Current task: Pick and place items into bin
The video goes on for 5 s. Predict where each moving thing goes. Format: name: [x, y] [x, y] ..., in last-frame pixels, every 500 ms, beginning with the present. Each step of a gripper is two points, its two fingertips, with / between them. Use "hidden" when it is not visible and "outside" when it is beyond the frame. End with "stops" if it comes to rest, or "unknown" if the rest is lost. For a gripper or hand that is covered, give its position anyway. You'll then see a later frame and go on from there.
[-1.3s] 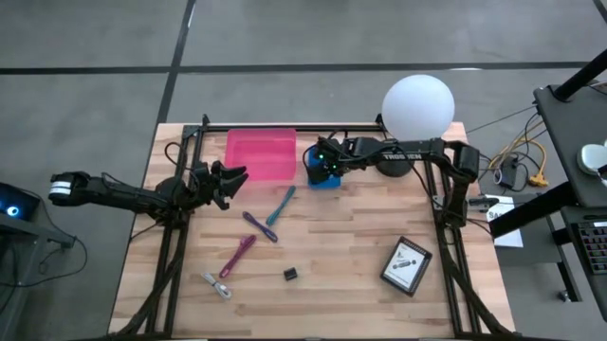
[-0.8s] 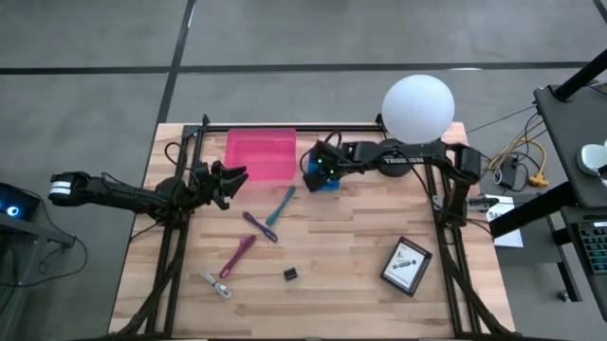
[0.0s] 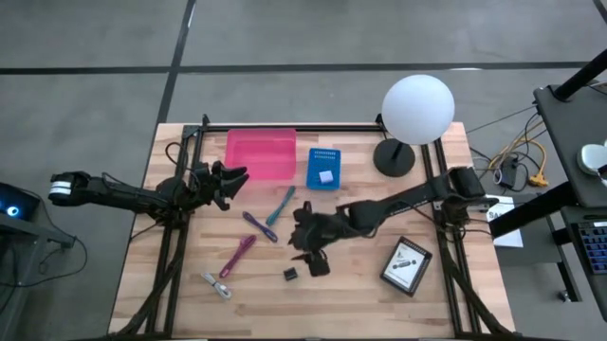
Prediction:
robot's left gripper: [246, 168]/[247, 174] [247, 171]/[247, 177] [248, 177]/[246, 183] [253, 167]/[252, 173] [293, 194]/[294, 201] [311, 220]/[311, 233] [311, 252]/[312, 270] [292, 263]/[296, 280] [291, 269]/[295, 285] [289, 266]/[294, 281] [289, 265]/[293, 278]
robot's right gripper: [292, 257]/[288, 245] [289, 246]/[289, 238] [334, 208]/[334, 208] [372, 188]/[372, 188] [395, 174]/[395, 174] [391, 179]/[391, 179] [388, 182]/[388, 182] [387, 184]/[387, 184] stops

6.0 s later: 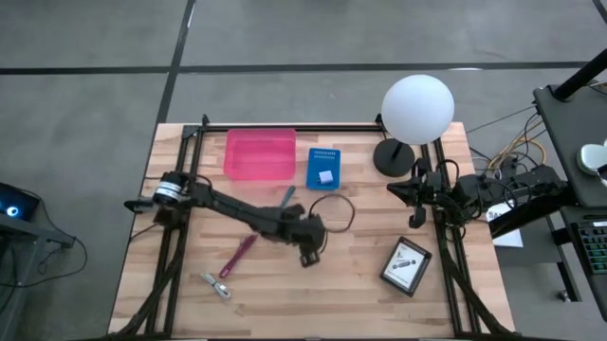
robot's left gripper: [315, 233]/[318, 240] [324, 177]/[327, 184] [321, 154]/[325, 160] [326, 153]/[330, 159] [325, 157]/[329, 165] [324, 158]/[330, 167] [297, 185]/[302, 194] [260, 225]/[266, 235] [235, 252]/[245, 260] [236, 257]/[246, 264] [234, 260]/[243, 267]

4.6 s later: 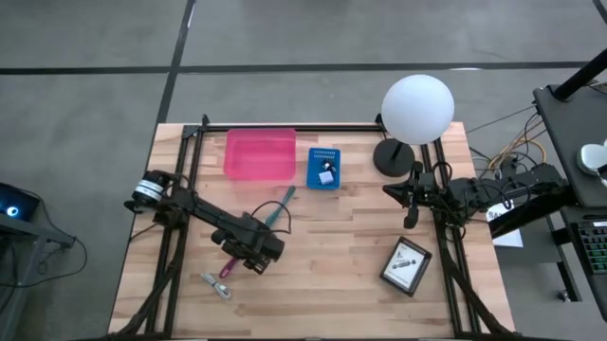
magenta bundled cable: [238, 256] [241, 258] [244, 260] [273, 258] [296, 221] [284, 170] [273, 168] [263, 167] stops
robot's left gripper: [236, 257]/[245, 264] [236, 260]/[244, 268] [240, 264]/[243, 266] [272, 273]/[272, 274] [315, 214]/[316, 215] [298, 155]/[299, 156] [263, 153]/[263, 153] [259, 155]/[258, 159] [282, 180]/[281, 184] [279, 203]/[278, 208] [257, 214]/[253, 223]

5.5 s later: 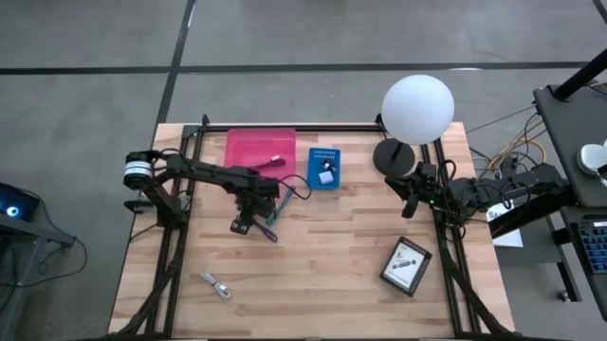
purple bundled cable: [260, 226] [260, 225] [271, 221] [284, 210] [276, 187] [268, 163] hidden hidden hidden hidden [264, 153]
robot's left gripper: [257, 215]/[253, 224] [257, 217]/[256, 220] [257, 227]/[257, 228] [303, 192]/[303, 192] [277, 153]/[277, 153] [264, 156]/[264, 156] [265, 155]/[267, 159] [289, 180]/[289, 184] [289, 171]/[292, 175] [285, 189]/[291, 196] [276, 205]/[283, 211]

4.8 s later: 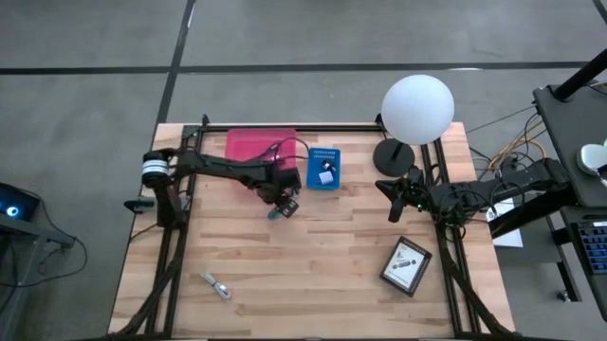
teal bundled cable: [284, 200] [287, 206] [299, 209] [298, 183] [271, 143] [265, 159] stops
robot's left gripper: [277, 200]/[285, 206] [277, 208]/[283, 213] [293, 229]/[293, 229] [286, 166]/[287, 167] [259, 141]/[260, 142] [264, 158]/[268, 164] [258, 231]/[258, 235] [242, 269]/[237, 278] [228, 278]/[224, 286] [219, 282]/[215, 290] [220, 279]/[216, 287]

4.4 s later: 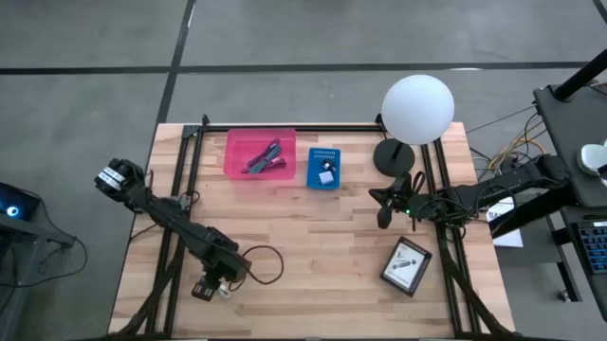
white bundled cable: [216, 286] [216, 286] [216, 286] hidden hidden [263, 159] [265, 162] hidden [266, 163] stops
robot's left gripper: [221, 281]/[217, 289] [217, 282]/[213, 290] [221, 286]/[217, 293] [222, 289]/[221, 290] [262, 258]/[262, 259] [266, 163]/[267, 163] [262, 147]/[266, 156] [297, 157]/[297, 160] [257, 166]/[257, 166] [235, 176]/[235, 176] [239, 188]/[239, 188]

